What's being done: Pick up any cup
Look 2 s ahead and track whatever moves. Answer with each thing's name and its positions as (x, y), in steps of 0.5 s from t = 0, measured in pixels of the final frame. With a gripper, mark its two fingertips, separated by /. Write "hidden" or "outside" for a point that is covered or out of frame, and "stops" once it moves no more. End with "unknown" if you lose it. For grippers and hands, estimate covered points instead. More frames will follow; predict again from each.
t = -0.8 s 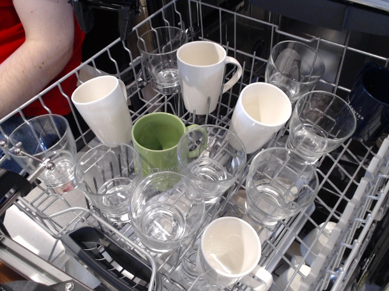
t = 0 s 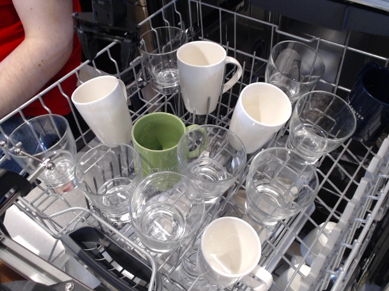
black robot gripper: (89, 59)/(125, 69) (88, 84)/(123, 92) (90, 101)/(125, 110) (99, 106)/(128, 115) (111, 108)/(127, 115)

